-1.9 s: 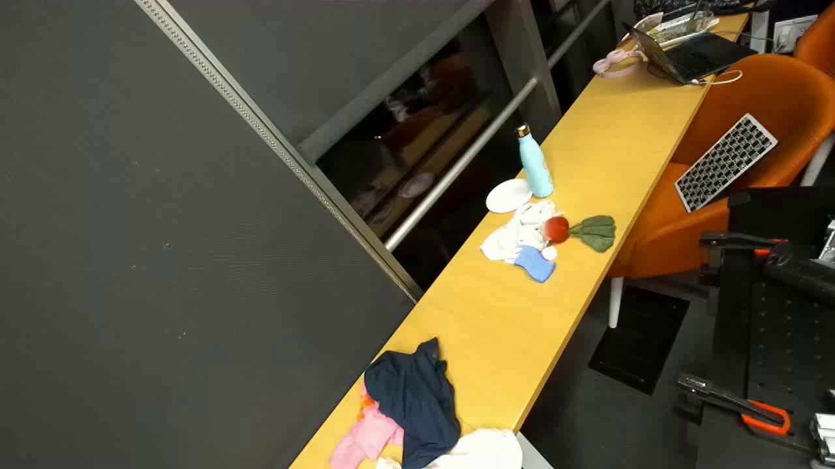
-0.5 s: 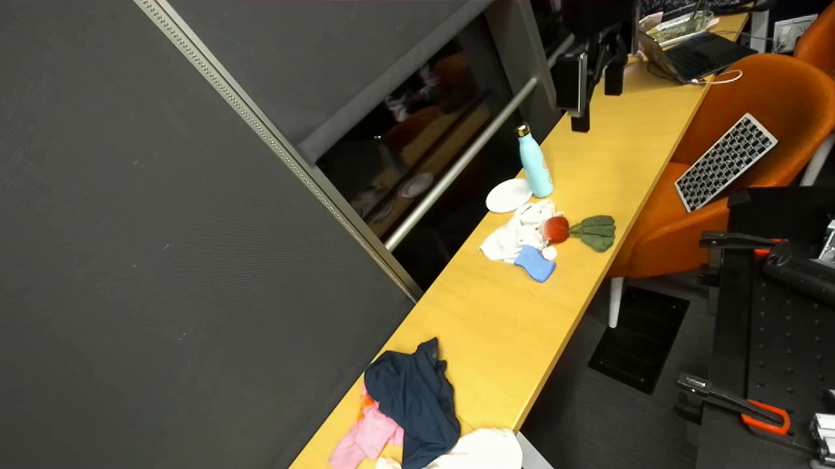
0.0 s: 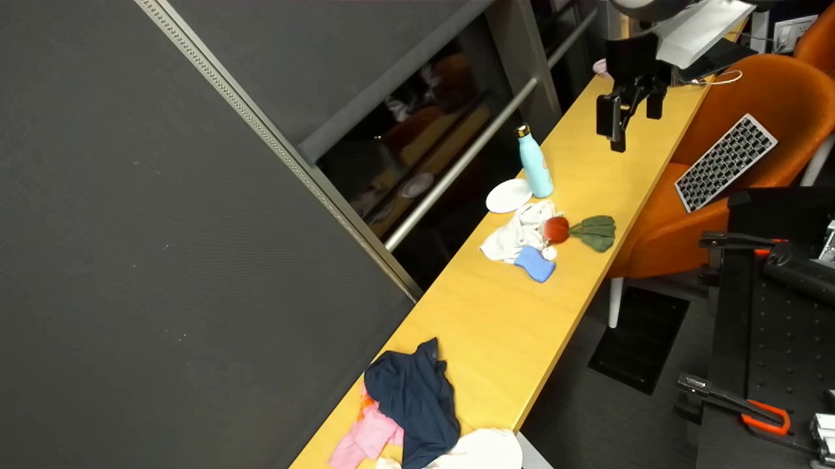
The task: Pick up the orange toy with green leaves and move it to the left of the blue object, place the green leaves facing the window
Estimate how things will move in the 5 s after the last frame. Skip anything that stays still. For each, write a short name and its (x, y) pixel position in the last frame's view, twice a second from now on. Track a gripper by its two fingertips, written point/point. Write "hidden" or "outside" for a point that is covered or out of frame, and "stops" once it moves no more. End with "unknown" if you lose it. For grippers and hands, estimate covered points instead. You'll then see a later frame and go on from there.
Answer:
orange plush radish with green leaves: (579, 233) (579, 233) (579, 233) (579, 233) (579, 233) (579, 233) (577, 231) (576, 229) (572, 228) (550, 225) (530, 225)
gripper: (653, 117)/(620, 148) (638, 153)/(610, 182) (610, 171)/(585, 197) (621, 165)/(595, 191) (595, 182)/(567, 202) (577, 205)/(552, 222) (568, 211)/(548, 225) (558, 216)/(551, 220) (554, 214)/(552, 215) (536, 198)/(534, 199) (519, 202)/(516, 203)

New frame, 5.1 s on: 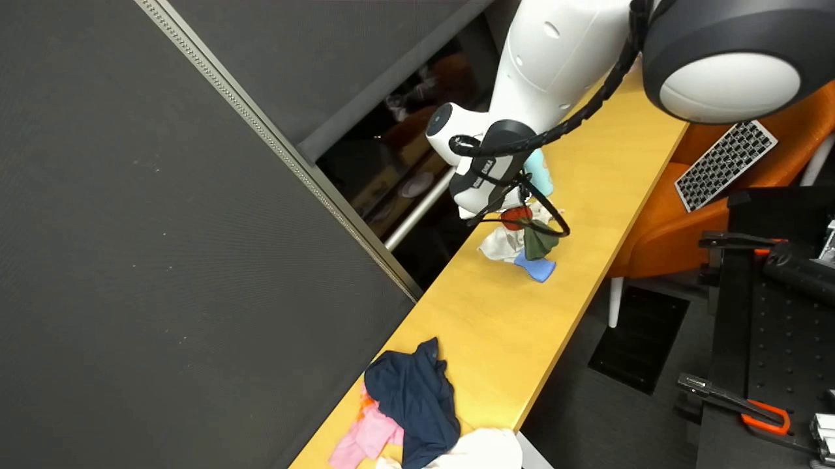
orange plush radish with green leaves: (530, 231) (528, 237) (517, 279) (519, 291) (504, 326) (467, 349) (483, 334) (510, 303) (518, 297) stops
gripper: (520, 205)/(517, 206) (530, 208)/(527, 208) (522, 249)/(520, 248) (527, 263)/(525, 261) (506, 295)/(504, 293) (463, 316)/(461, 315) (475, 303)/(472, 302) (510, 275)/(508, 274) (535, 265)/(521, 258) (555, 249)/(526, 245) (561, 211)/(530, 221)

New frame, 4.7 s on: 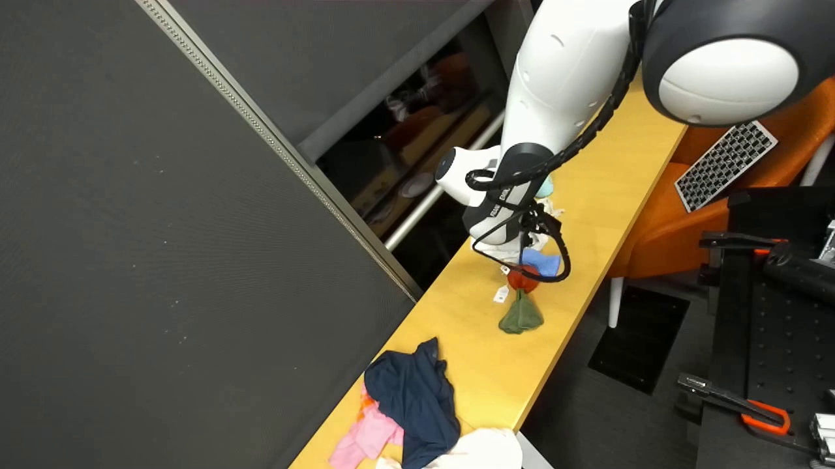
gripper: (558, 236)/(528, 238) (556, 207)/(524, 220) (539, 235)/(508, 254) (554, 260)/(524, 283) (554, 273)/(526, 296) (552, 273)/(523, 294) (546, 286)/(516, 306) (561, 296)/(531, 316) (562, 292)/(533, 310) (545, 285)/(514, 303) (526, 295)/(496, 312)

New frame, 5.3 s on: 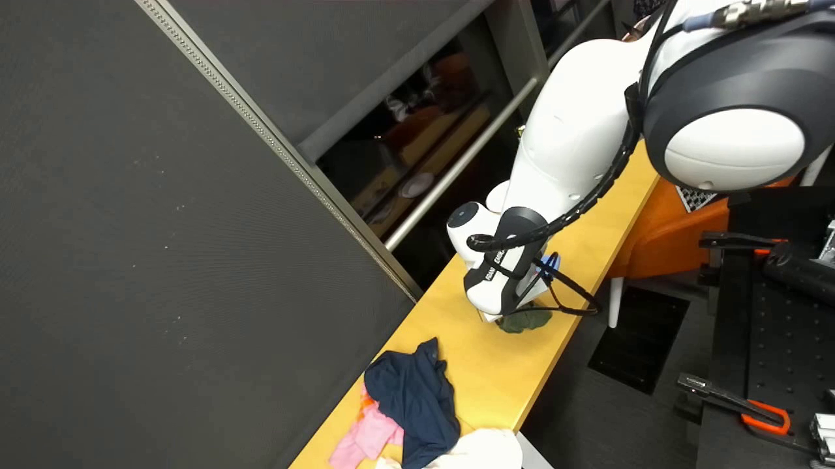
orange plush radish with green leaves: (523, 302) (522, 307) (520, 311) (518, 312) (516, 313) (514, 313) (512, 310) (513, 310) (516, 314) stops
gripper: (529, 303)/(498, 320) (533, 313)/(503, 330) (528, 320)/(497, 337) (526, 323)/(502, 336) (514, 324)/(507, 328) (503, 317)/(500, 319) (500, 310)/(497, 311) (505, 303)/(502, 304) (512, 307)/(509, 308) (510, 311)/(507, 311) (501, 308)/(497, 308)

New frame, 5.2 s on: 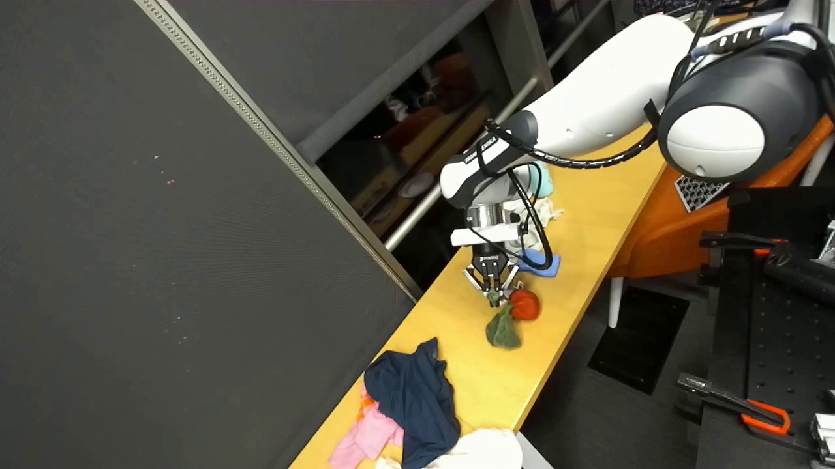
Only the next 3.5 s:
orange plush radish with green leaves: (511, 318) (505, 306) (505, 302) (503, 301) (505, 290) (510, 284) (515, 281) (506, 285)
gripper: (499, 306)/(495, 306) (492, 295)/(489, 295) (492, 294)/(488, 294) (500, 293)/(497, 293) (508, 279)/(505, 279) (512, 283)/(495, 285) (528, 276)/(495, 280) (519, 263)/(485, 268)

